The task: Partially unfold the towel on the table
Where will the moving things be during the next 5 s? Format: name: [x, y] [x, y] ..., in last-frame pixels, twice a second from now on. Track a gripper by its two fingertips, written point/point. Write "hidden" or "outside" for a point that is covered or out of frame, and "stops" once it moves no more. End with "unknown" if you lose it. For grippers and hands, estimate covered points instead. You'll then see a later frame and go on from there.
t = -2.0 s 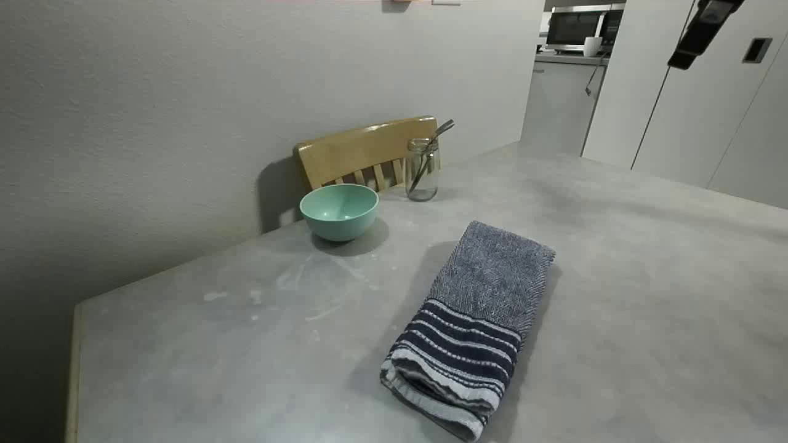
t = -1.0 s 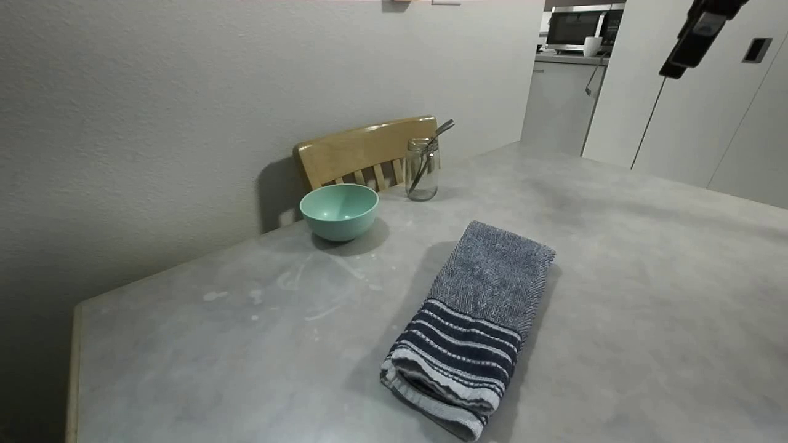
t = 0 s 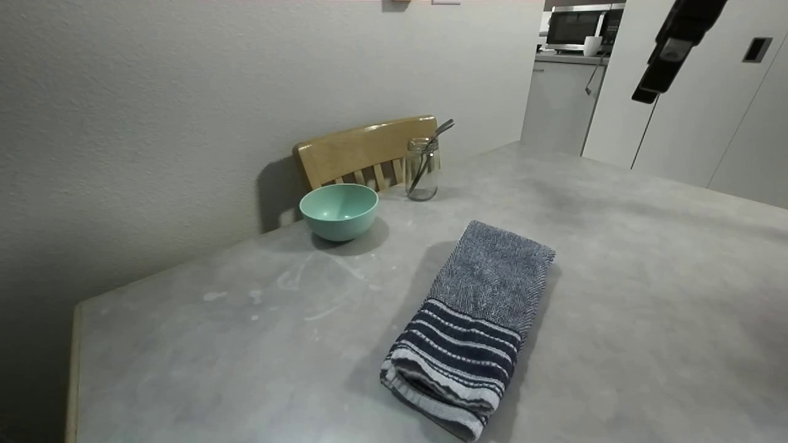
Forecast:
gripper: [639, 99]/[651, 90] [579, 130]/[591, 137] [505, 172]/[509, 193] [502, 169]/[506, 189] [480, 187]/[485, 210] [423, 239]/[423, 272] [429, 247]/[405, 289] [430, 254]/[394, 306] [421, 294]/[386, 354] [431, 315]/[396, 375] [450, 325]/[420, 389]

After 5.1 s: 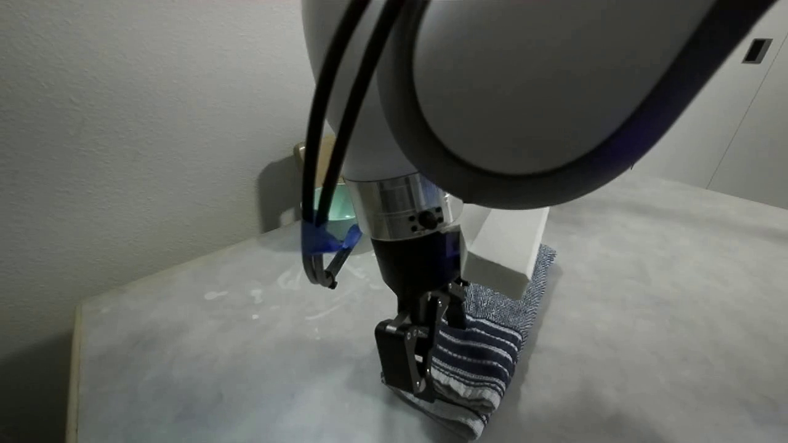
blue striped towel: [472, 325] [472, 325] [472, 325] [472, 325] [472, 325] [471, 325] [467, 325] [464, 325] [453, 324] stops
gripper: [452, 326]/[424, 390] [449, 328]/[432, 396] [445, 327]/[430, 391] [449, 340]/[426, 390] [449, 358]/[426, 391] [452, 357]/[427, 392] [453, 368]/[443, 382] [438, 364]/[435, 368] [408, 333]/[405, 337] [415, 272]/[412, 276] [446, 225]/[443, 229]

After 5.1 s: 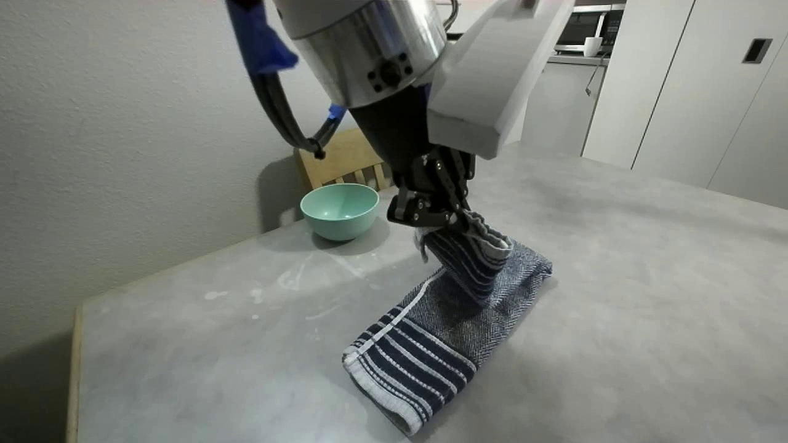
blue striped towel: [448, 319] [452, 318] [453, 317] [462, 302] [483, 279] [497, 266] [502, 265] [532, 257] [561, 250] [568, 240] [586, 220]
gripper: [459, 220]/[457, 224] [470, 215]/[468, 220] [469, 221]/[468, 225] [506, 180]/[503, 183] [579, 115]/[575, 119] [596, 110]/[591, 113] [607, 112]/[603, 116] [655, 101]/[651, 104] [671, 99]/[665, 102] [675, 94]/[670, 97] [687, 70]/[683, 72]

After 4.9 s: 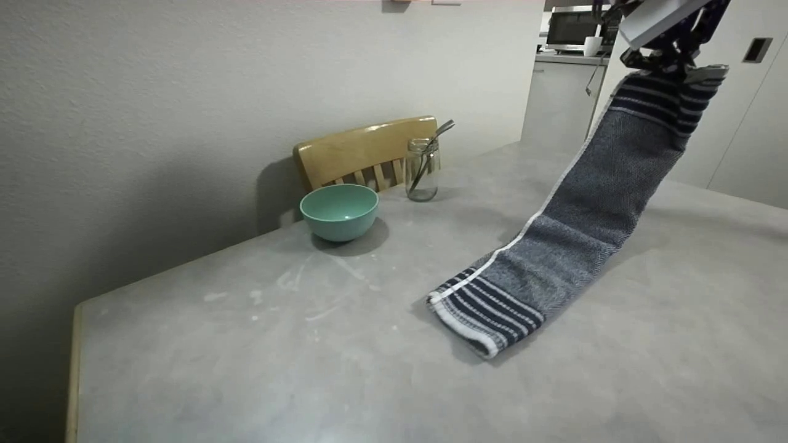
blue striped towel: [585, 215] [589, 233] stops
gripper: [687, 71]/[682, 73] [711, 75]/[693, 86] [732, 70]/[686, 97] [772, 53]/[714, 84] [786, 55]/[752, 73] [752, 59]/[690, 89] [723, 73]/[654, 107] [663, 108]/[602, 134] [561, 163]/[508, 170] [517, 187]/[466, 189] [519, 206]/[469, 217]

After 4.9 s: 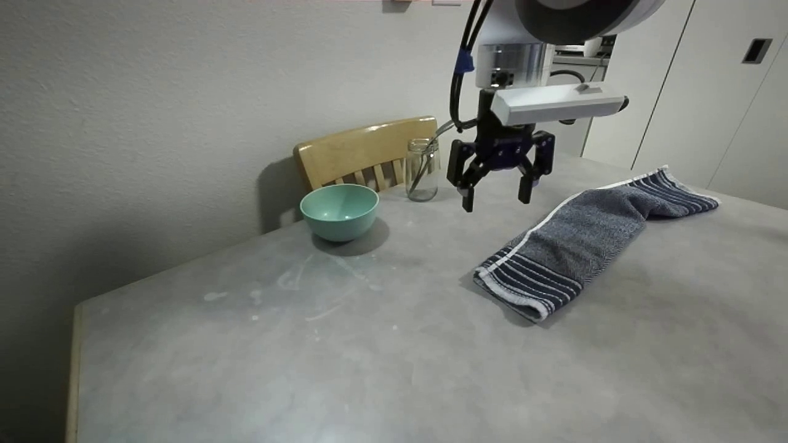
blue striped towel: [591, 236] [591, 236] [591, 236] [591, 236] [591, 236] [591, 236] [591, 236] [591, 236] [592, 235] [588, 236] [561, 253]
gripper: [519, 200]/[469, 209] [517, 238]/[478, 262] [517, 243]/[479, 266] [524, 262]/[489, 288] [524, 268]/[494, 297] [523, 264]/[494, 292] [520, 261]/[486, 292] [508, 269]/[483, 291] [501, 275]/[496, 279] [494, 275]/[491, 277] [453, 292]/[450, 294]

